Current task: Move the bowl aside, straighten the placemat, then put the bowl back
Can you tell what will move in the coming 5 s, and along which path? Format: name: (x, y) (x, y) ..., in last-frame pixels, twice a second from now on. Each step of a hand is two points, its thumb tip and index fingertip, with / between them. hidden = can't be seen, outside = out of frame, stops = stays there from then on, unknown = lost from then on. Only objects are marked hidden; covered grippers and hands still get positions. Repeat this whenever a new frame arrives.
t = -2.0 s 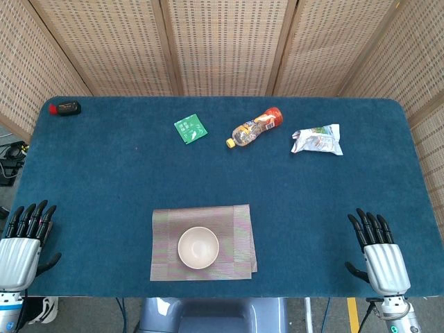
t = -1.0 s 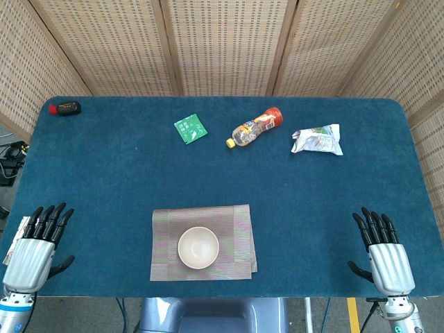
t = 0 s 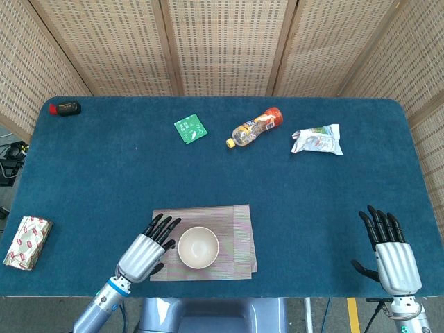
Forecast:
cream bowl: (198, 248) (200, 247) (201, 246) (187, 237) (147, 221) (102, 213) (91, 215) (87, 216) (82, 213) stops
left robot hand: (162, 265)/(173, 244) (180, 263)/(191, 244) (188, 262)/(198, 245) (176, 253)/(185, 238) (139, 238)/(143, 223) (95, 234)/(97, 219) (82, 235)/(85, 217) (79, 240)/(87, 198) (88, 246)/(99, 204) (120, 263)/(140, 225) (144, 275)/(167, 240)

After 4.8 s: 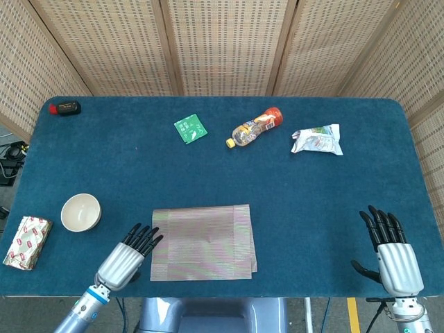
woven taupe placemat: (203, 243) (203, 243) (203, 243) (204, 241) (205, 239) (205, 239) (205, 239) (205, 239) (205, 239) (205, 239) (205, 230)
left robot hand: (139, 274)/(162, 237) (151, 277)/(173, 245) (152, 275)/(173, 245) (158, 273)/(179, 247) (162, 272)/(177, 254) (162, 271)/(171, 262) (161, 272)/(168, 262) (161, 272)/(168, 263) (162, 270)/(170, 260) (160, 240)/(168, 227) (156, 199)/(163, 184)
right robot hand: (352, 261)/(360, 212) (352, 261)/(362, 212) (352, 261)/(362, 211) (353, 260)/(363, 211) (353, 261)/(363, 211) (352, 261)/(362, 211) (352, 261)/(362, 211) (351, 262)/(361, 212) (352, 263)/(361, 213) (356, 259)/(368, 209) (360, 253)/(373, 203)

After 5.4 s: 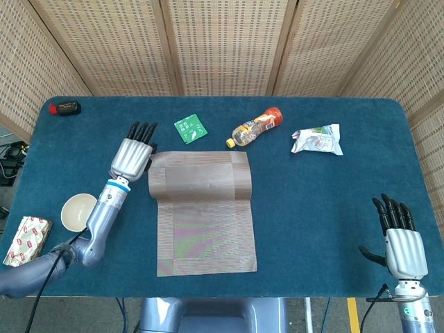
left robot hand: (150, 164)/(155, 147) (146, 168)/(157, 127) (119, 187)/(124, 143) (72, 234)/(68, 185) (61, 245)/(55, 197) stops
right robot hand: (359, 247)/(373, 198) (360, 246)/(374, 198) (350, 253)/(358, 205) (341, 259)/(343, 212) (307, 274)/(298, 229) (272, 281)/(255, 238) (260, 278)/(244, 236) (257, 275)/(243, 234) (253, 271)/(238, 234) (249, 267)/(233, 235) (248, 268)/(236, 247)

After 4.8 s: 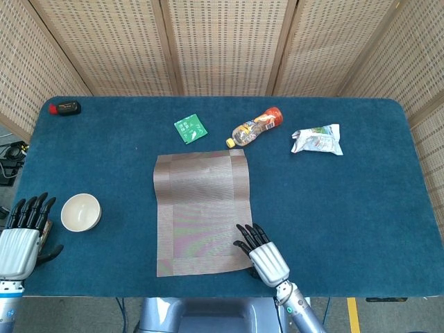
woven taupe placemat: (205, 213) (205, 213) (205, 214) (208, 216) (227, 220) (243, 212) (268, 209) stops
left robot hand: (62, 246)/(55, 198) (64, 246)/(56, 198) (64, 246)/(56, 198) (64, 246)/(56, 198) (64, 246)/(57, 198) (65, 246)/(59, 198) (66, 246)/(59, 199) (72, 247)/(67, 200) (87, 238)/(90, 191) (130, 218)/(144, 175) (169, 204)/(188, 171)
right robot hand: (248, 268)/(234, 243) (248, 267)/(240, 255) (248, 266)/(243, 257) (257, 265)/(252, 256) (293, 252)/(288, 242) (312, 215)/(308, 205) (344, 190)/(343, 174) (356, 214)/(364, 169) (353, 237)/(364, 190) (356, 242)/(369, 195) (362, 237)/(378, 190)

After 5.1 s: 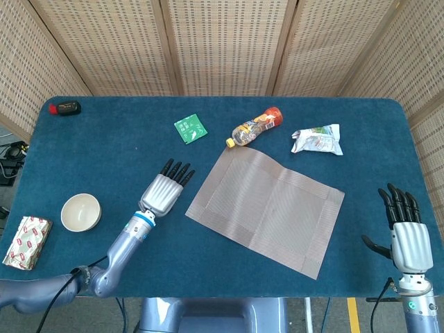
woven taupe placemat: (266, 210) (266, 210) (266, 210) (269, 210) (270, 210) (268, 210) (260, 211) (248, 217) (230, 231) (225, 241) (225, 242)
left robot hand: (173, 203)/(194, 171) (186, 214)/(209, 185) (190, 214)/(211, 185) (200, 215)/(220, 187) (205, 215)/(219, 193) (202, 214)/(210, 201) (191, 215)/(198, 203) (180, 229)/(187, 217) (169, 265)/(176, 253) (164, 287)/(173, 277) (162, 289)/(188, 266)
right robot hand: (363, 236)/(379, 189) (366, 234)/(385, 187) (366, 234)/(386, 187) (365, 233)/(387, 187) (364, 234)/(385, 187) (362, 235)/(383, 188) (360, 238)/(378, 191) (356, 242)/(374, 194) (354, 246)/(372, 199) (354, 248)/(370, 201) (352, 250)/(369, 202)

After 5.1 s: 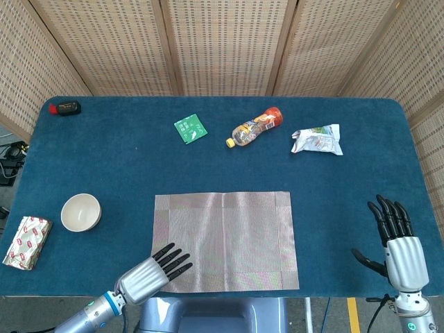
cream bowl: (81, 212) (81, 212) (81, 212) (81, 212) (82, 213) (90, 211) (124, 206) (177, 213) (216, 230) (213, 231) (213, 233)
left robot hand: (161, 290)/(191, 264) (133, 285)/(164, 252) (90, 260)/(109, 222) (68, 244)/(79, 209) (80, 238)/(86, 215) (95, 232)/(95, 219) (125, 229)/(128, 215) (175, 235)/(181, 222) (214, 249)/(222, 237) (209, 252)/(227, 230) (206, 250)/(228, 225)
right robot hand: (352, 250)/(368, 203) (347, 253)/(361, 207) (340, 258)/(350, 211) (337, 262)/(345, 215) (336, 263)/(343, 216) (337, 263)/(345, 216) (339, 262)/(349, 216) (344, 261)/(357, 213) (348, 259)/(364, 211) stops

